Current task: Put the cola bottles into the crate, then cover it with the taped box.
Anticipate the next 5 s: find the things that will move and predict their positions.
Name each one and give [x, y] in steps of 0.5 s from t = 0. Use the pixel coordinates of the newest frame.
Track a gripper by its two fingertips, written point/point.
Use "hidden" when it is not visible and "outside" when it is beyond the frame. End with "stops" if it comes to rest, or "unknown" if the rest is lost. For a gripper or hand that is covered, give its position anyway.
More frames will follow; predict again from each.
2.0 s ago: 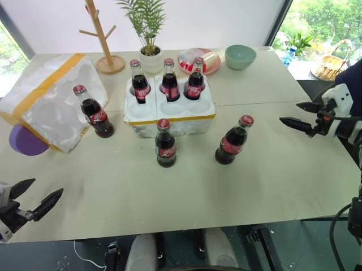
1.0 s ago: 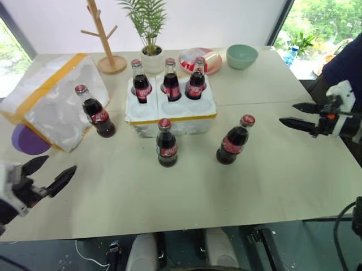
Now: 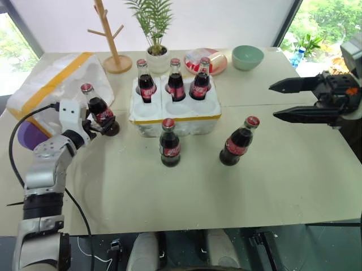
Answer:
glass cola bottle: [101, 111] [106, 111] [123, 68] [169, 80] [180, 97] [180, 100] stops
glass cola bottle: [170, 145] [170, 145] [171, 143] [172, 143] [172, 143] [173, 143] [173, 143] [165, 119] [150, 79] [145, 88] [148, 101]
left gripper: [95, 109]/[115, 116] [103, 111]/[122, 120] [135, 72]/[144, 83] [173, 82]/[180, 95] [182, 90]/[189, 109] [152, 108]/[155, 133] [167, 129]/[170, 154] [170, 113]/[175, 133] [161, 80]/[170, 92] [153, 87]/[162, 98] [150, 94]/[157, 107]
right gripper: [269, 88]/[273, 115] [264, 91]/[268, 117] [267, 90]/[267, 115] [273, 94]/[269, 119] [277, 90]/[272, 114] [281, 88]/[276, 111] [278, 89]/[274, 111] [274, 91]/[270, 113] [272, 91]/[268, 113] [269, 91]/[264, 113] [275, 95]/[269, 116]

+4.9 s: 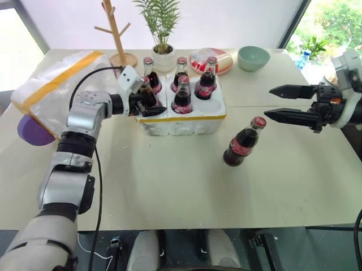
glass cola bottle: [183, 100] [182, 100] [181, 100] [181, 100] [178, 100] [177, 100] stops
glass cola bottle: [148, 100] [149, 102] [149, 102] [149, 102] [146, 102] [145, 101] stops
glass cola bottle: [244, 143] [243, 144] [241, 143] [241, 143] [229, 86] [214, 74] [209, 84] [204, 94] [203, 98] stops
white foam box with yellow tape: [68, 97] [67, 98] [66, 98] [66, 98] [62, 99] [60, 99] stops
left gripper: [158, 98]/[167, 108] [115, 77]/[118, 100] [148, 108]/[147, 135] [151, 105]/[151, 132] [147, 104]/[149, 130] [141, 103]/[146, 128] [133, 100]/[140, 124] [125, 97]/[134, 121] [46, 100]/[68, 121] outside [11, 125]/[33, 140]
right gripper: [269, 91]/[264, 113] [299, 109]/[290, 127] [259, 145]/[244, 159] [239, 138]/[223, 146] [220, 89]/[206, 96] [208, 76]/[196, 84] [213, 80]/[201, 92] [218, 85]/[205, 101] [251, 74]/[237, 92] [248, 67]/[237, 86] [251, 68]/[252, 99]

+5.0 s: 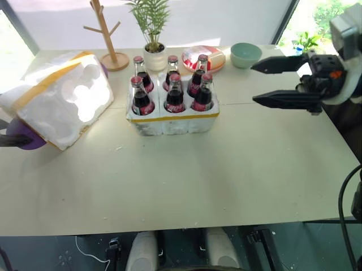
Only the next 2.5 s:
white foam box with yellow tape: [58, 99] [92, 63] [125, 26] [161, 30] [167, 55] [173, 81]
left gripper: [11, 125]/[33, 140] [43, 86]/[58, 102] [75, 47]/[83, 63] [100, 46]/[107, 64] [90, 65]/[100, 90] [79, 85]/[93, 115]
right gripper: [251, 68]/[252, 99] [260, 73]/[257, 100] [268, 78]/[263, 101] [272, 81]/[265, 102] [271, 85]/[263, 105] [270, 89]/[262, 108]

